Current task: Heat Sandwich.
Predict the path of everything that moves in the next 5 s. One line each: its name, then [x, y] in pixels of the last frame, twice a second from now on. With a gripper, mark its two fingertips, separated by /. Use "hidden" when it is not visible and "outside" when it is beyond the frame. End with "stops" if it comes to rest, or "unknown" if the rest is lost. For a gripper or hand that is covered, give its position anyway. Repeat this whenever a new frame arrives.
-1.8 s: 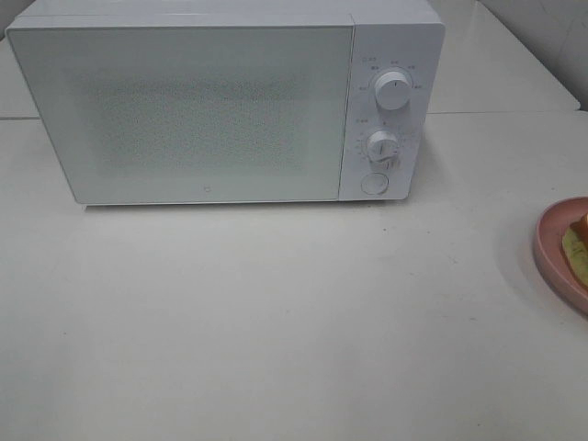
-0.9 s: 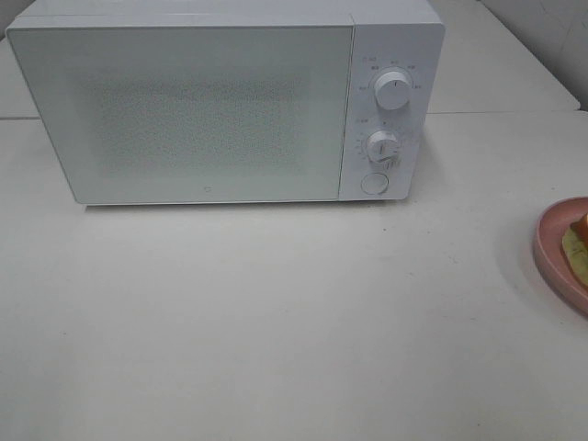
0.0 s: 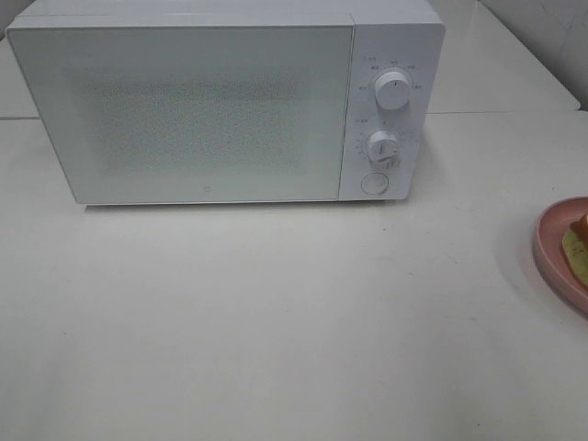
black robot gripper: outside outside [550, 132]/[577, 114] [527, 130]/[559, 118] [478, 186]/[501, 159] [427, 241]/[447, 206] [407, 248]/[426, 217] [411, 229]/[424, 208] [442, 209]/[444, 197] [442, 241]/[442, 232] [420, 248]/[420, 239]

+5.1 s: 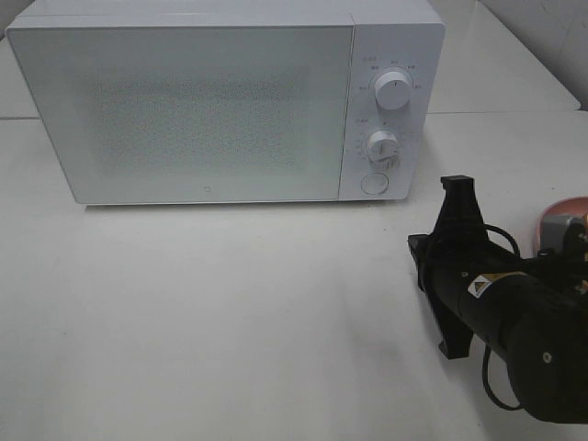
white microwave door: [193, 115] [193, 115] [193, 115] [193, 115] [193, 115] [193, 115] [185, 124] [144, 168] [97, 209] [90, 215] [90, 215]
black robot gripper: [415, 247]/[415, 239] [400, 215]/[400, 207] [387, 204]/[387, 197] [374, 194]/[374, 186] [373, 187]/[373, 180] [373, 186]/[373, 180] [371, 185]/[371, 179] [370, 184]/[370, 178] [369, 184]/[369, 177] [370, 183]/[370, 176] [367, 194]/[367, 186]

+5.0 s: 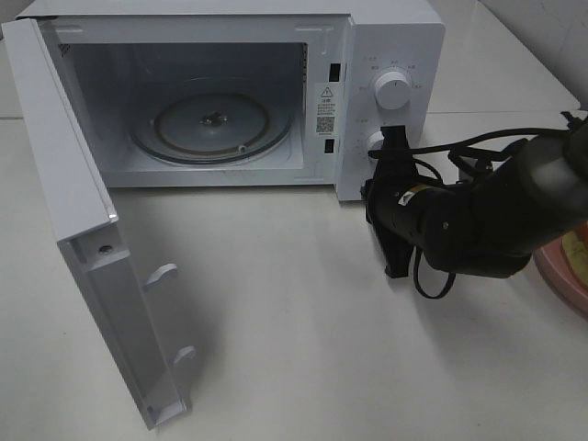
black robot gripper: [367, 194]/[367, 186] [363, 225]/[364, 217] [329, 227]/[332, 214] [341, 270]/[335, 254] [415, 277]/[403, 260] [482, 269]/[477, 233] [520, 267]/[516, 222] [523, 280]/[524, 236] [514, 297]/[527, 254] [516, 303]/[535, 261] [533, 299]/[545, 268]

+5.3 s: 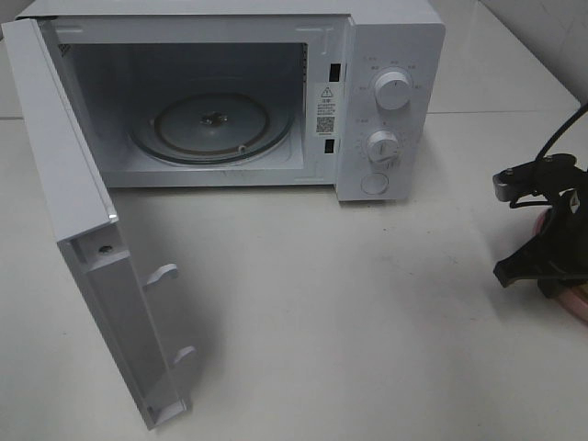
pink plate with sandwich: [581, 259] [582, 261] [584, 263] [584, 263] [583, 257] [581, 257] [570, 258] [526, 252] [482, 246] [429, 247] [381, 258]
black robot gripper: [549, 292]/[552, 272] [552, 294]/[554, 276] [556, 301]/[558, 284] [556, 304]/[558, 287] [557, 301]/[558, 284] [555, 305]/[557, 288] [549, 311]/[550, 294] [529, 307]/[529, 289] [509, 303]/[509, 283] [476, 300]/[476, 281] [444, 303]/[444, 285]

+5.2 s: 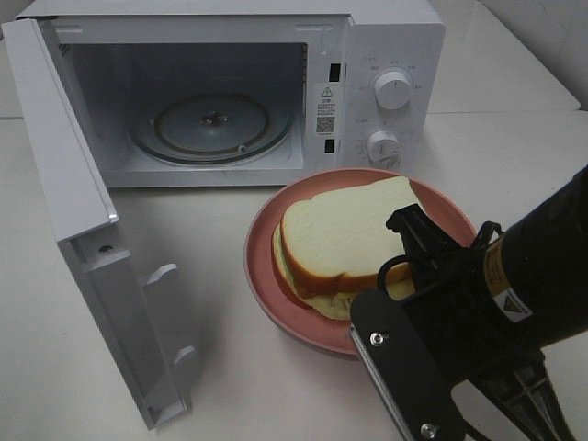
pink plate with sandwich: [362, 263] [354, 263] [335, 252] [308, 235] [282, 222] [250, 204] [220, 184] [202, 175] [197, 157] [208, 144] [222, 123]
black robot gripper: [432, 304]/[432, 287] [426, 301]/[426, 283] [405, 287]/[405, 270] [374, 265]/[374, 249] [345, 249]/[345, 234] [311, 226]/[311, 211] [274, 202]/[274, 188] [252, 193]/[252, 179] [239, 180]/[239, 167] [240, 168]/[240, 155] [247, 150]/[247, 138]

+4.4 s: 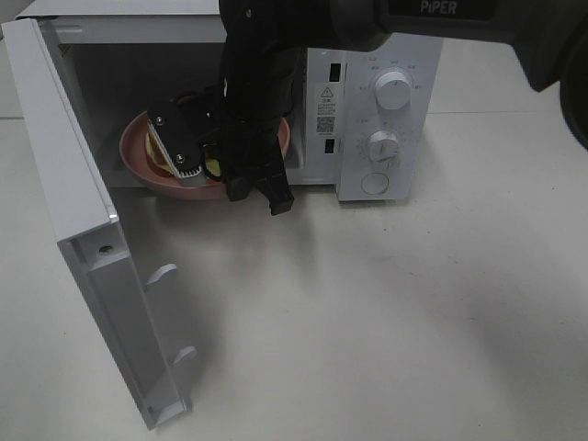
pink plate with sandwich: [205, 148] [221, 126] [224, 114] [226, 104] [226, 110] [225, 117] stops
black robot gripper: [238, 172]/[238, 159] [246, 152]/[246, 140] [249, 142]/[249, 129] [251, 133]/[251, 121] [251, 137]/[251, 121] [249, 149]/[251, 121] [247, 157]/[253, 120] [249, 164]/[257, 121] [255, 172]/[264, 125] [277, 189]/[286, 140] [298, 206]/[308, 155]

